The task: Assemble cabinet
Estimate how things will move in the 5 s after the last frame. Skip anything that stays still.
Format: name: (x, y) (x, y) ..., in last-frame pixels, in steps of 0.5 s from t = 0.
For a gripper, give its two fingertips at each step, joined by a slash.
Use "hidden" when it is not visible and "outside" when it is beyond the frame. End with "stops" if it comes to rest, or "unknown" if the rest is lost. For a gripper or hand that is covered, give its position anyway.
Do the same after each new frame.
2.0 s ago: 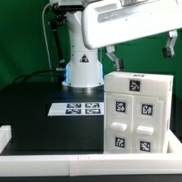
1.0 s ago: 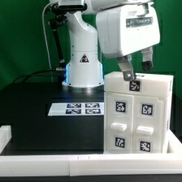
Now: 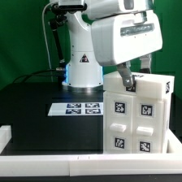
white cabinet top block: (138, 84) (138, 85) (137, 84) (135, 84) (136, 83) (143, 82) (151, 81) (154, 82) (155, 83) stops
white cabinet body: (137, 123) (137, 123) (137, 122) (137, 122) (140, 121) (148, 121) (153, 121) (156, 121) stops
white left cabinet door: (119, 125) (118, 126) (118, 125) (109, 125) (104, 122) (119, 118) (125, 115) (127, 114) stops
white right cabinet door: (146, 129) (145, 129) (145, 129) (141, 131) (134, 133) (130, 132) (132, 130) (134, 129) stops
robot gripper: (130, 86)/(146, 77) (124, 85)/(150, 78) (119, 84)/(152, 77) (116, 83)/(151, 78) (120, 81)/(149, 78) (132, 79)/(151, 79) (147, 79)/(152, 81) (149, 77)/(147, 82) (149, 74)/(142, 80) (154, 64)/(148, 67) (142, 69)/(159, 66)

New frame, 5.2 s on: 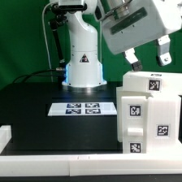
white cabinet top block: (155, 83) (155, 83) (155, 83) (155, 83) (155, 83) (155, 83) (155, 83) (155, 83) (155, 83) (154, 82) (151, 82)
white cabinet body: (157, 121) (157, 121) (157, 121) (157, 121) (157, 121) (157, 121) (157, 121) (157, 121) (156, 121) (155, 121) (152, 121)
white right cabinet door: (135, 129) (135, 129) (135, 129) (135, 129) (135, 129) (135, 129) (135, 129) (134, 130) (134, 131) (134, 133) (131, 133)
robot gripper: (138, 71)/(163, 65) (134, 70)/(172, 59) (131, 69)/(179, 53) (136, 72)/(172, 57) (148, 75)/(171, 63) (151, 81)/(161, 70) (149, 88)/(156, 76) (147, 88)/(156, 77) (143, 87)/(160, 77) (137, 85)/(165, 76) (131, 83)/(166, 76)

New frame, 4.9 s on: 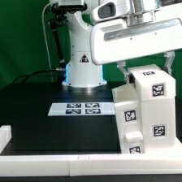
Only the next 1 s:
white cabinet top block: (151, 82) (148, 83) (146, 83)
white cabinet body: (153, 121) (149, 121) (145, 121)
white right cabinet door: (132, 134) (126, 129) (122, 125)
robot gripper: (132, 83)/(166, 76) (126, 83)/(165, 77) (122, 83)/(165, 77)

